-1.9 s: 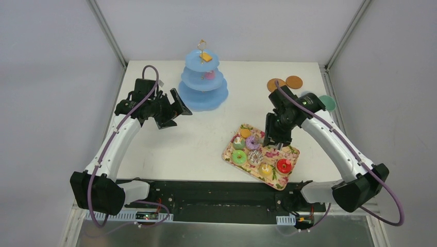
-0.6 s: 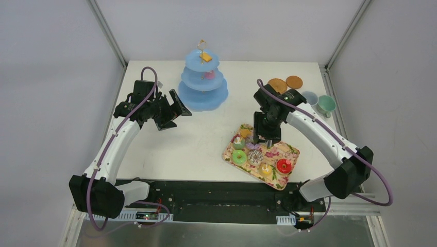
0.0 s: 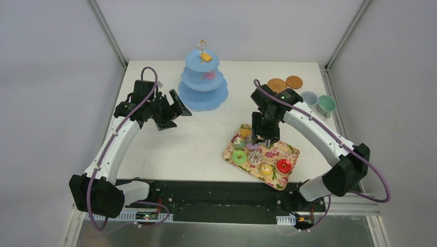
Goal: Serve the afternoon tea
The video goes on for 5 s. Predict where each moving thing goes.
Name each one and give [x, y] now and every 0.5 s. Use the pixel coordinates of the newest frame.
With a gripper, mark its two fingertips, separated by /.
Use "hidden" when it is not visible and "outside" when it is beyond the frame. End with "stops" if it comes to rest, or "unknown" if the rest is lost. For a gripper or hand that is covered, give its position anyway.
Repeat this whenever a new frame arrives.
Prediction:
metal tongs: [259, 141] [259, 142] [258, 142] [257, 140] [257, 129] [241, 106] [232, 95] [229, 95] [226, 95] [229, 100] [247, 112]
purple donut: [253, 143] [253, 143] [253, 143] [252, 140] [249, 123] [232, 99] [222, 88] [219, 89] stops
robot's left gripper: [177, 124]/[191, 114] [177, 124]/[191, 114] [177, 124]/[191, 114] [177, 124]/[191, 114] [177, 124]/[191, 114] [175, 125]/[189, 115] [171, 130]/[186, 120] [170, 130]/[186, 120] [170, 129]/[186, 119] [170, 127]/[186, 117] [173, 124]/[188, 114]
robot's right gripper: [254, 146]/[265, 145] [254, 146]/[265, 145] [253, 147]/[265, 146] [254, 147]/[264, 147] [254, 133]/[262, 132] [238, 108]/[245, 108] [230, 97]/[236, 96] [227, 97]/[233, 96] [223, 95]/[232, 94] [227, 102]/[236, 101] [245, 114]/[255, 113]

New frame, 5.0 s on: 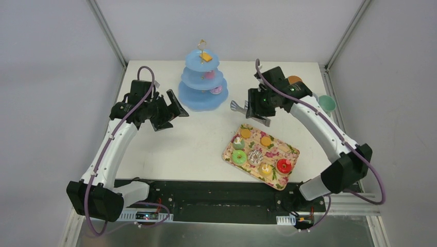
metal tongs: [249, 113] [250, 134] [250, 144] [248, 146] [248, 148] [234, 129] [205, 102] [191, 90] [194, 88] [197, 88] [199, 87]
green cupcake: [238, 143] [238, 143] [238, 143] [238, 142] [239, 142] [222, 122] [191, 93] [179, 81] [183, 79] [186, 80] [190, 80]
robot's left gripper: [173, 124]/[188, 114] [177, 123]/[191, 113] [178, 123]/[192, 113] [178, 124]/[192, 113] [178, 123]/[192, 113] [177, 122]/[191, 112] [164, 124]/[180, 115] [159, 130]/[176, 121] stops
robot's right gripper: [247, 117]/[257, 115] [250, 144]/[259, 140] [248, 150]/[257, 146] [245, 152]/[254, 148] [245, 152]/[251, 149] [239, 140]/[245, 138] [198, 101]/[203, 99] [190, 93]/[195, 91] [196, 88]/[201, 87] [198, 89]/[204, 87] [197, 88]/[205, 85]

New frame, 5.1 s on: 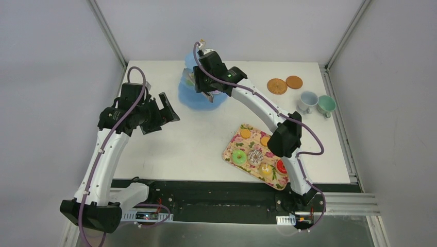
metal tongs: [200, 87] [220, 109] [239, 130] [244, 149] [246, 154] [248, 156] [247, 157] [247, 158] [247, 152] [218, 127] [197, 112]
green donut: [239, 157] [239, 157] [239, 157] [239, 157] [239, 157] [239, 157] [238, 155] [238, 155] [236, 145] [206, 116] [187, 99]
robot's left gripper: [162, 127]/[179, 118] [165, 125]/[182, 117] [169, 123]/[185, 115] [176, 124]/[190, 114] [176, 125]/[191, 115] [176, 125]/[190, 116] [176, 126]/[190, 116] [176, 126]/[190, 116] [176, 126]/[190, 116] [174, 128]/[188, 118] [161, 131]/[178, 123]
robot's right gripper: [196, 88]/[205, 85] [208, 97]/[215, 94] [238, 131]/[246, 128] [242, 155]/[250, 151] [246, 161]/[255, 155] [246, 165]/[256, 158] [245, 166]/[255, 159] [245, 167]/[254, 160] [246, 162]/[253, 158] [216, 127]/[222, 124] [192, 115]/[198, 112]

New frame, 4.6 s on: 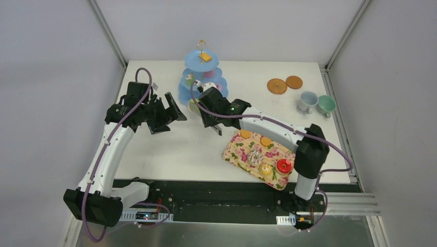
metal tongs: [206, 118] [194, 109] [195, 104] [195, 105] [199, 108] [222, 123] [247, 139] [262, 152] [261, 156] stops
green donut: [195, 106] [184, 96] [187, 89] stops
robot's left gripper: [171, 128]/[186, 118] [160, 133]/[177, 125] [158, 135]/[176, 128] [157, 133]/[176, 125] [159, 132]/[177, 124] [167, 126]/[184, 117] [177, 123]/[191, 113] [182, 121]/[195, 110] stops
robot's right gripper: [204, 121]/[210, 117] [190, 112]/[196, 109] [192, 104]/[198, 101] [190, 104]/[199, 100] [195, 112]/[204, 107] [210, 121]/[218, 116] [248, 146]/[258, 143] [260, 155]/[271, 152] [258, 163]/[269, 160] stops

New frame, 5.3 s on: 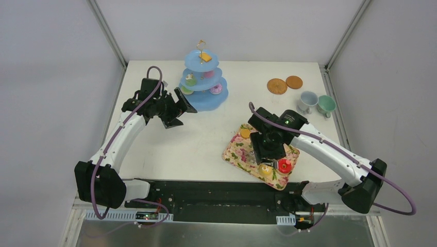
metal tongs: [260, 158] [260, 159] [261, 153] [253, 134] [234, 105] [225, 101] [222, 100] [221, 98] stops
white chocolate-drizzled donut: [255, 158] [255, 157] [253, 148] [244, 127] [226, 99] [216, 95] [215, 93] [216, 88] stops
robot's left gripper: [184, 122]/[196, 111] [184, 122]/[196, 111] [183, 122]/[196, 111] [182, 124]/[195, 113] [177, 130]/[191, 119] [174, 132]/[189, 122] stops
robot's right gripper: [258, 165]/[270, 161] [259, 167]/[271, 163] [260, 166]/[269, 164] [251, 139]/[259, 137] [233, 107]/[239, 105] [223, 105]/[229, 104] [223, 103]/[228, 102] [220, 100]/[227, 98] stops

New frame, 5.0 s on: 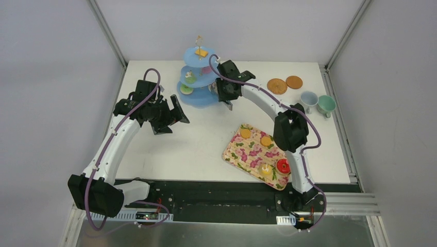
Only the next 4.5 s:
metal tongs: [221, 96] [222, 98] [243, 116] [265, 135] [274, 152] [274, 166] [272, 164] [256, 140] [241, 116] [222, 84]
yellow cupcake: [266, 169] [266, 169] [266, 169] [266, 169] [266, 169] [266, 169] [264, 167] [246, 140] [229, 113] [209, 78]
robot's left gripper: [173, 130]/[189, 121] [173, 130]/[189, 121] [174, 128]/[189, 119] [181, 128]/[195, 118] [182, 130]/[195, 120] [182, 131]/[195, 120] [182, 131]/[195, 120] [181, 131]/[195, 120] [180, 132]/[193, 121] [174, 134]/[189, 124]
robot's right gripper: [220, 100]/[226, 98] [220, 102]/[228, 100] [229, 107]/[238, 104] [264, 137]/[274, 136] [271, 161]/[281, 161] [271, 168]/[281, 169] [269, 172]/[280, 172] [269, 173]/[277, 173] [249, 135]/[255, 135] [220, 87]/[225, 87]

